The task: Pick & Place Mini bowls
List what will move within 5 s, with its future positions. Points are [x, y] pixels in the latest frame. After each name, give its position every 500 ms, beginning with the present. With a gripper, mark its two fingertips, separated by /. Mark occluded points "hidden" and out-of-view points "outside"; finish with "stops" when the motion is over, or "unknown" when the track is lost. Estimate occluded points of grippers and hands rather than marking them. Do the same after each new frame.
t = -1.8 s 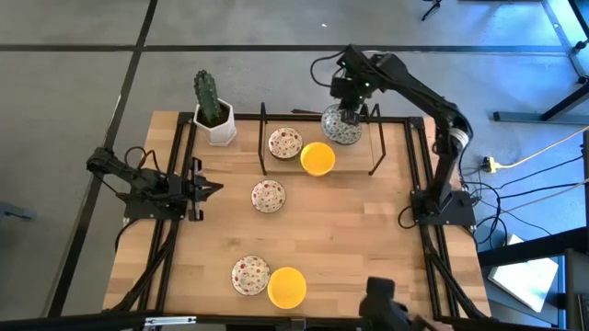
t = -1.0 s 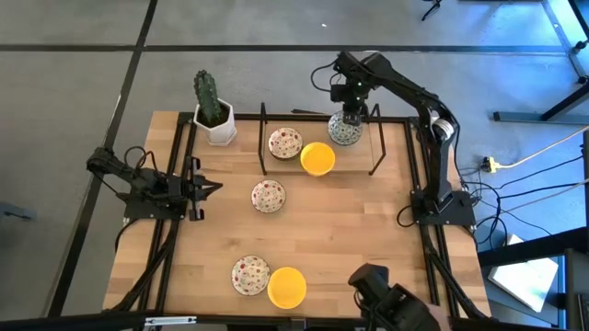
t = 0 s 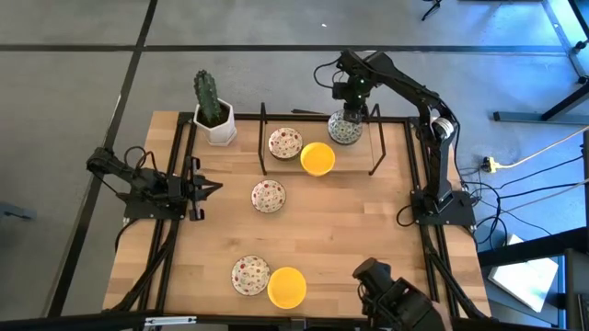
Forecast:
robot's left gripper: [222, 185]/[222, 185] [221, 184]/[221, 184] [220, 186]/[220, 186] [220, 186]/[220, 186] [222, 188]/[222, 188] [222, 188]/[222, 188] [222, 188]/[222, 188] [222, 188]/[222, 188] [222, 189]/[222, 189] [224, 190]/[224, 191] [221, 198]/[221, 198]
robot's right gripper: [346, 114]/[346, 113] [346, 116]/[346, 115] [347, 113]/[348, 108] [340, 104]/[341, 101] [343, 114]/[343, 114] [350, 111]/[350, 110] [350, 112]/[350, 111] [345, 102]/[345, 102] [387, 152]/[387, 151] [392, 183]/[391, 182] [376, 192]/[376, 192]

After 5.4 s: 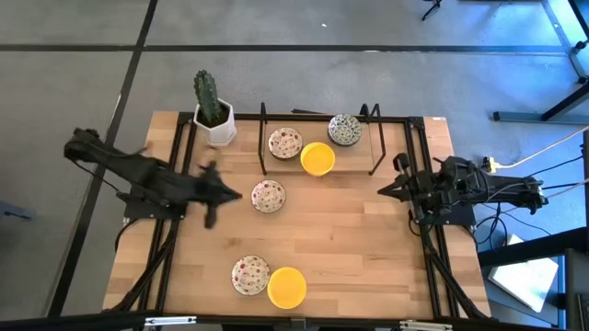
red floral mini bowl: [250, 275] [250, 275] [250, 275] [250, 275] [250, 274] [250, 274] [250, 273] [261, 233] [275, 183] [288, 133] [288, 108]
robot's left gripper: [242, 195]/[242, 195] [244, 250]/[244, 250] [252, 250]/[251, 260] [251, 248]/[248, 262] [250, 250]/[249, 263] [252, 246]/[251, 258] [251, 250]/[250, 262] [246, 260]/[246, 261] [271, 217]/[271, 217] [285, 112]/[285, 112] [283, 97]/[283, 97]

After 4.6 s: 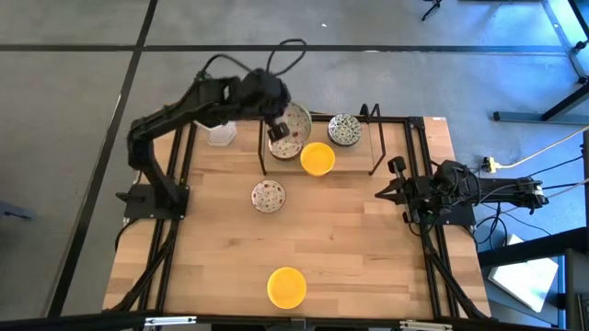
red floral mini bowl: [291, 123] [287, 105] [285, 108] [285, 126] [284, 140] stops
robot's left gripper: [286, 105]/[286, 106] [280, 83]/[280, 83] [291, 99]/[291, 100] [288, 118]/[288, 119] [287, 128]/[287, 128] [287, 131]/[287, 131] [292, 129]/[291, 133] [293, 120]/[292, 128] [298, 136]/[298, 136] [288, 128]/[288, 128] [287, 130]/[287, 130]

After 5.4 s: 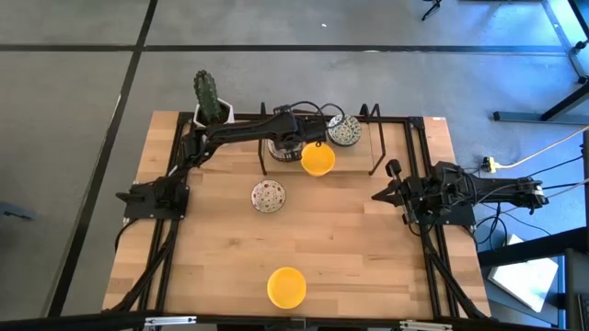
robot's left gripper: [287, 130]/[287, 130] [286, 131]/[286, 131] [286, 133]/[286, 133] [287, 132]/[287, 132] [284, 156]/[284, 156] [286, 154]/[286, 154] [246, 197]/[246, 197] [248, 196]/[248, 196] [252, 187]/[252, 187] stops
robot's right gripper: [371, 198]/[370, 197] [371, 198]/[370, 197] [371, 198]/[370, 197] [370, 198]/[370, 198] [370, 199]/[370, 198] [370, 199]/[370, 199] [370, 200]/[370, 199] [368, 194]/[368, 194] [366, 196]/[366, 195] [328, 225]/[328, 225] [297, 276]/[292, 266]

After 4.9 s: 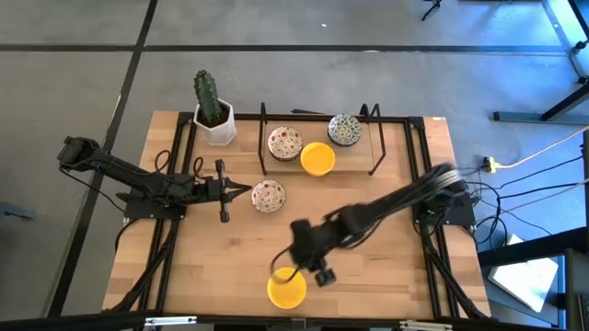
yellow mini bowl: [286, 288] [287, 287] [288, 285] [288, 284] [293, 284] [300, 263] [307, 214] [313, 164] [316, 155] stops
robot's right gripper: [299, 265]/[296, 257] [293, 284]/[286, 271] [287, 277]/[282, 263] [290, 274]/[285, 260] [287, 273]/[284, 263] [289, 259]/[289, 259] [310, 163]/[310, 162] [321, 133]/[321, 132] [321, 134]/[321, 134] [321, 142]/[322, 141] [322, 145]/[325, 140]

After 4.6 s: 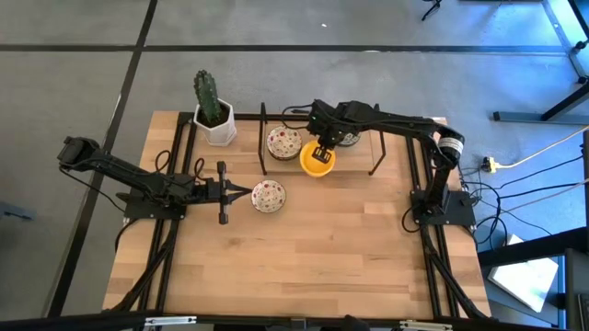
robot's left gripper: [253, 190]/[253, 191] [253, 190]/[253, 191] [253, 190]/[253, 191] [253, 190]/[253, 190] [254, 164]/[254, 164] [256, 182]/[256, 182] [259, 204]/[258, 210] [266, 209]/[262, 222] [270, 212]/[266, 225] [270, 201]/[268, 214] [268, 207]/[266, 216]
robot's right gripper: [322, 142]/[322, 142] [323, 146]/[325, 140] [313, 131]/[315, 125] [381, 163]/[381, 163] [364, 202]/[364, 202] [360, 208]/[360, 208] [360, 209]/[359, 209] [361, 215]/[361, 215] [361, 220]/[361, 219] stops

